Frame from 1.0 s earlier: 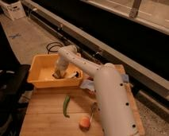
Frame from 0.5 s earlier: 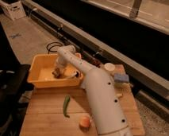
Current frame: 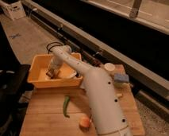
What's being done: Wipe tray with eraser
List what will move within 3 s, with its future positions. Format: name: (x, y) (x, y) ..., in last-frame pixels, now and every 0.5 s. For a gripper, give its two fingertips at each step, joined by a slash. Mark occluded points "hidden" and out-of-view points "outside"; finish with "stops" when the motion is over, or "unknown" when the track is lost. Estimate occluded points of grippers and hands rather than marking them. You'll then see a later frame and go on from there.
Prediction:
small dark eraser: (51, 77) (54, 78) (57, 76) (56, 77) (54, 77) (61, 77) (56, 75)
robot's right gripper: (53, 72)/(52, 72) (55, 75)/(54, 74) (60, 73)/(59, 72) (55, 72)/(54, 71) (56, 74)/(55, 74) (62, 73)/(62, 72) (57, 71)/(57, 71)

